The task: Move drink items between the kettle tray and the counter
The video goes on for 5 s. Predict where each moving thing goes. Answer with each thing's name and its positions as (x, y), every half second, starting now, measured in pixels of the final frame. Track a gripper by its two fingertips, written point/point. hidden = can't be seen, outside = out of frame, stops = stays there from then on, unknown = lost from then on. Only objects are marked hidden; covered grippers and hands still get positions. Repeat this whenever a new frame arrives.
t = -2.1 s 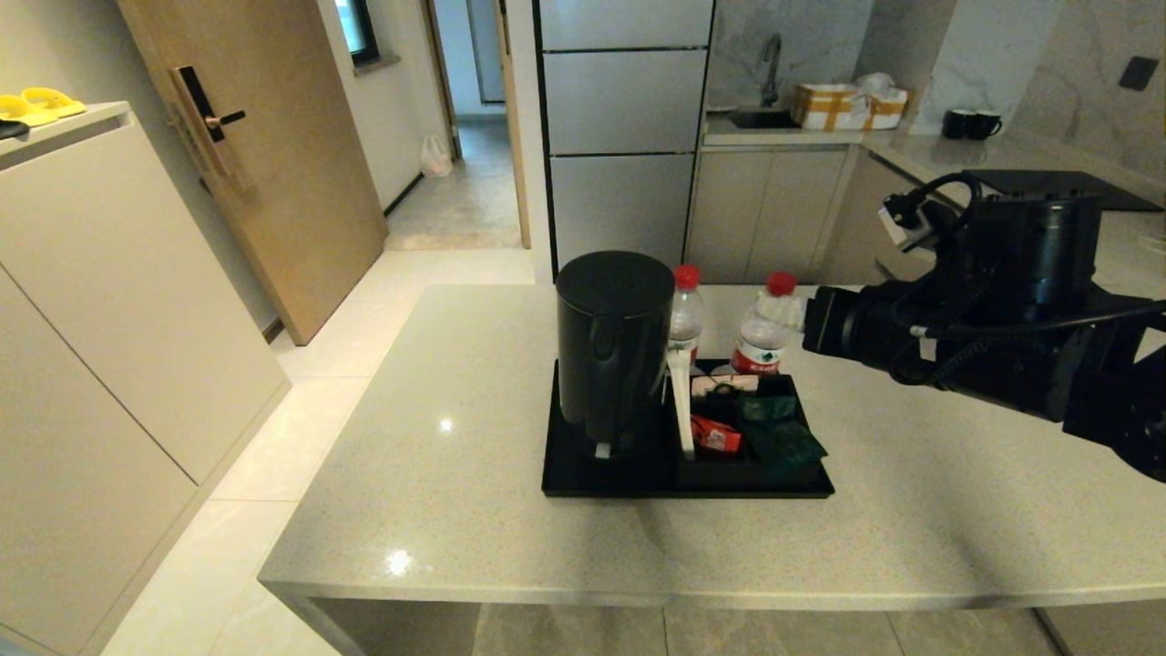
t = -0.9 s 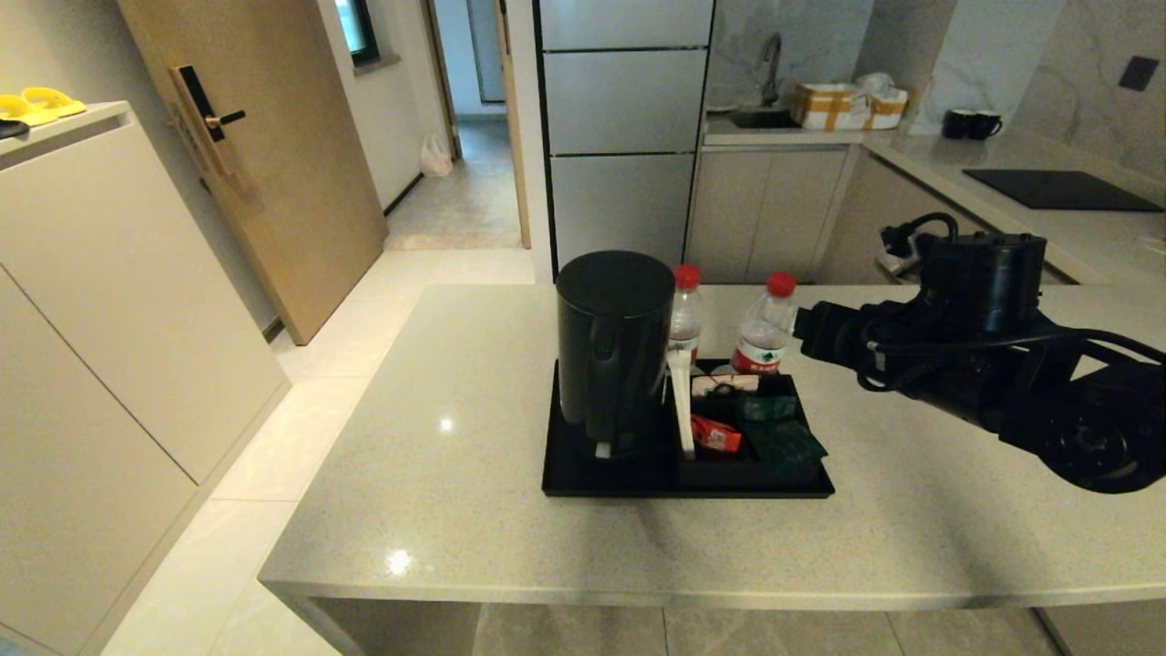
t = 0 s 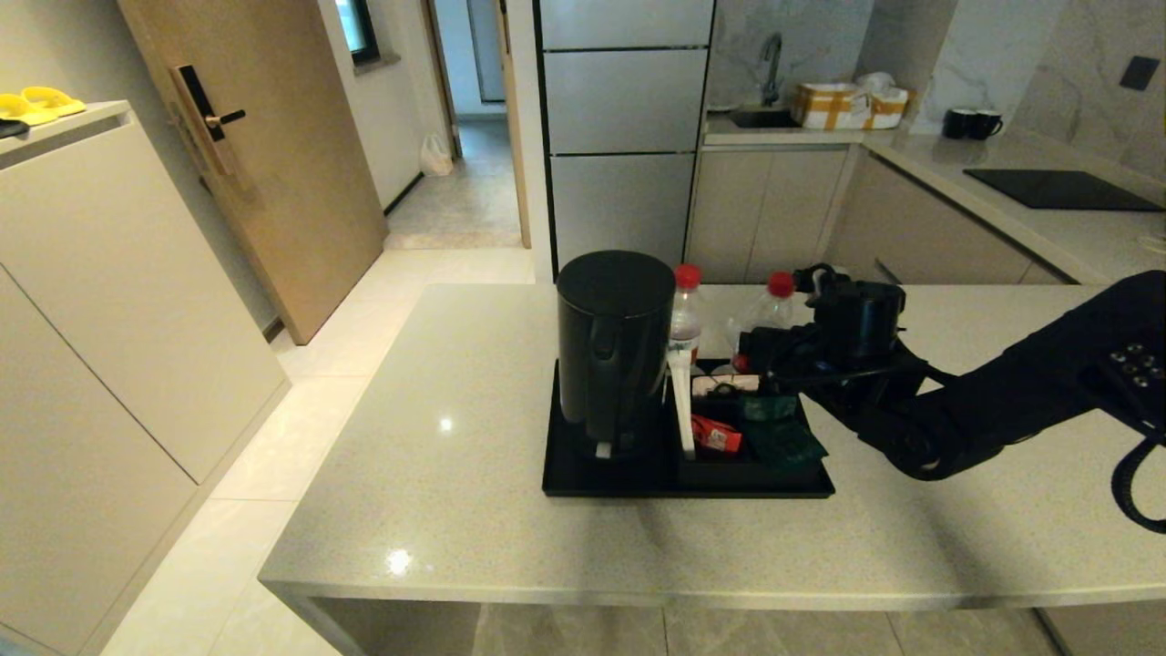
clear water bottle with red cap: (762, 339) (762, 339) (757, 333) (781, 306) (827, 279) (966, 283) (1095, 305) (1091, 337) (1067, 343) stops
robot's right gripper: (728, 335)/(799, 341) (708, 350)/(777, 351) (725, 353)/(761, 354) (750, 321)/(784, 323) (797, 289)/(832, 294) (923, 299)/(963, 307) (1073, 310)/(1121, 320) (1065, 351)/(1108, 363) (1035, 359)/(1072, 376) (1029, 363)/(1066, 380) (1021, 363)/(1072, 386)

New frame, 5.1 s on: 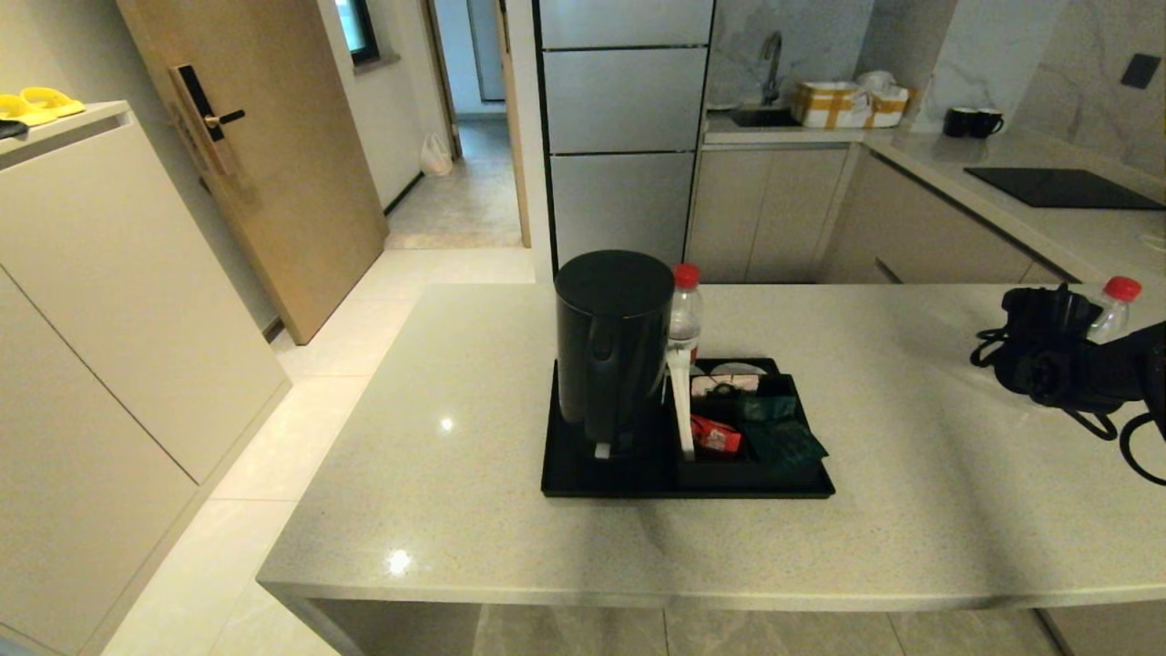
robot's right gripper: (1019, 361)/(1074, 386) (1001, 352)/(1072, 381) (970, 335)/(1048, 364) (919, 319)/(986, 340) (881, 317)/(884, 318) (905, 283)/(908, 284) (1137, 249)/(1141, 250) outside outside outside outside

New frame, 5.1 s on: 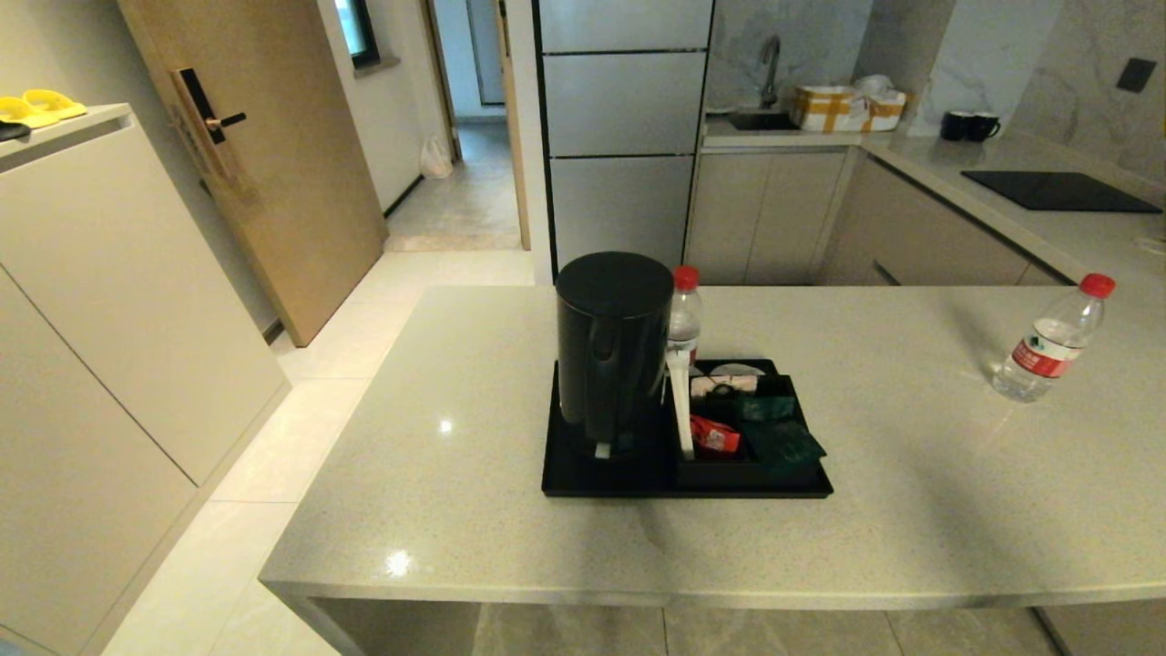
robot's left gripper: outside outside outside outside outside outside (268, 415)/(271, 423) (436, 365)/(458, 387) (552, 356)/(575, 396) (571, 365)/(591, 408) (582, 348)/(598, 393)

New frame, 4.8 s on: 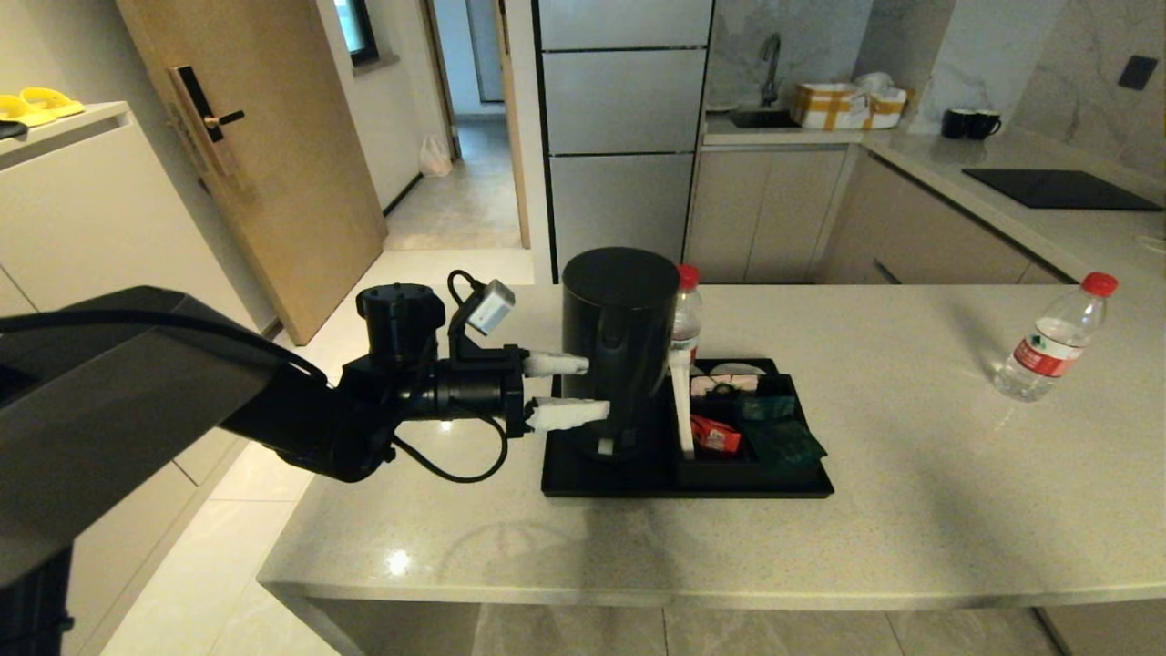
black electric kettle: (618, 348) (618, 350) (618, 352) (619, 352) (620, 352) (623, 354) (622, 356) (610, 352) (590, 330) (556, 309) (483, 338)
robot's left gripper: (577, 357)/(595, 400) (584, 357)/(596, 403) (600, 379)/(608, 430) (636, 388)/(647, 445) (666, 400)/(683, 456) (668, 422)/(675, 441) (670, 398)/(676, 412) (664, 343)/(672, 354) (657, 315)/(665, 326) (622, 287)/(630, 297) (532, 313)/(540, 323)

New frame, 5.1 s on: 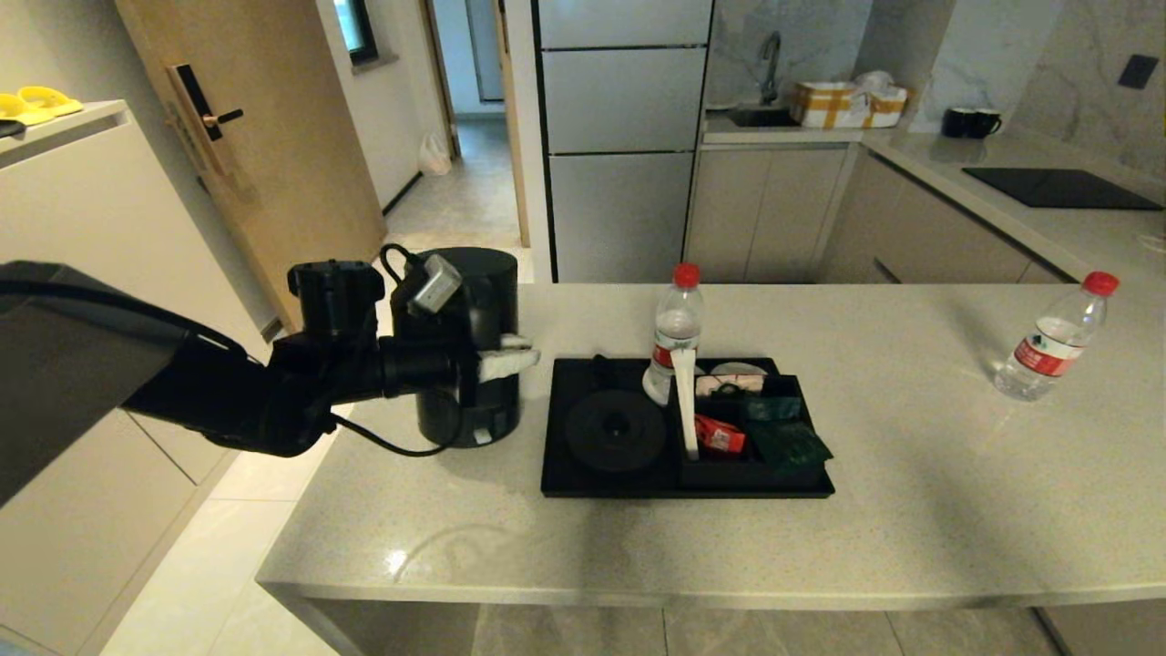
black electric kettle: (463, 346) (446, 359) (443, 361) (445, 357) (448, 353) (446, 347) stops
robot's left gripper: (520, 331)/(527, 342) (493, 383)/(499, 394) (491, 421)/(498, 434) (491, 414)/(508, 450) (489, 399)/(512, 443) (476, 391)/(501, 437) (475, 379)/(501, 427) (467, 366)/(496, 411) (458, 369)/(488, 416) (408, 343)/(441, 380) (283, 278)/(311, 281)

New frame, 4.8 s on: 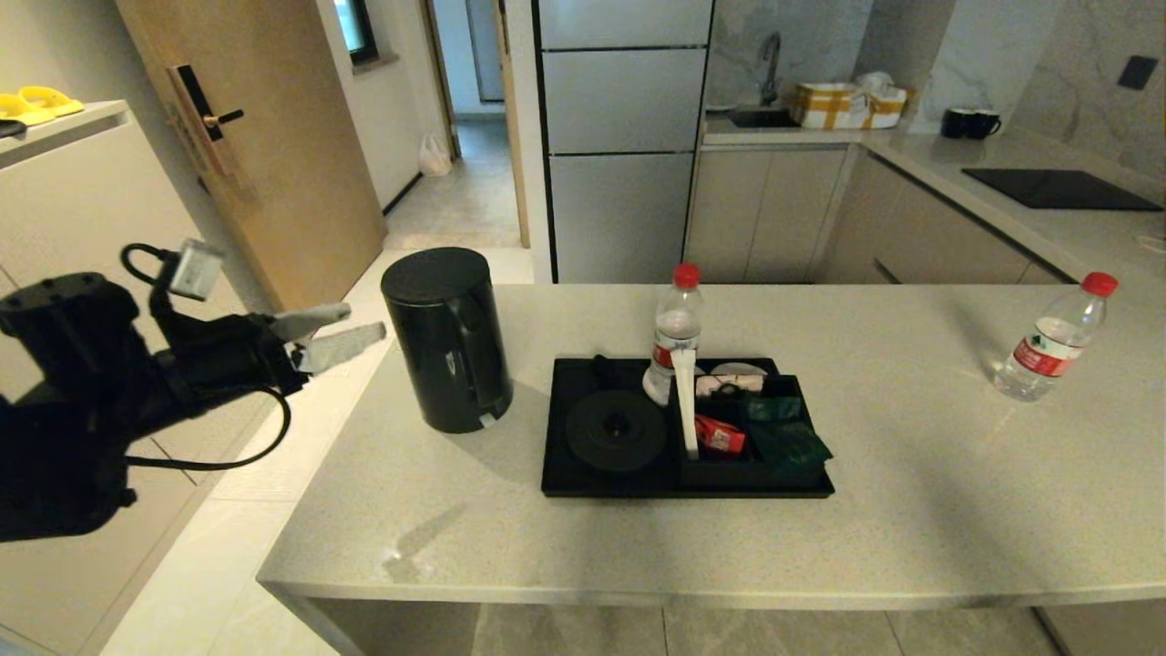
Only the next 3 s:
robot's left gripper: (336, 303)/(371, 325) (209, 239)/(219, 216) outside outside outside outside outside

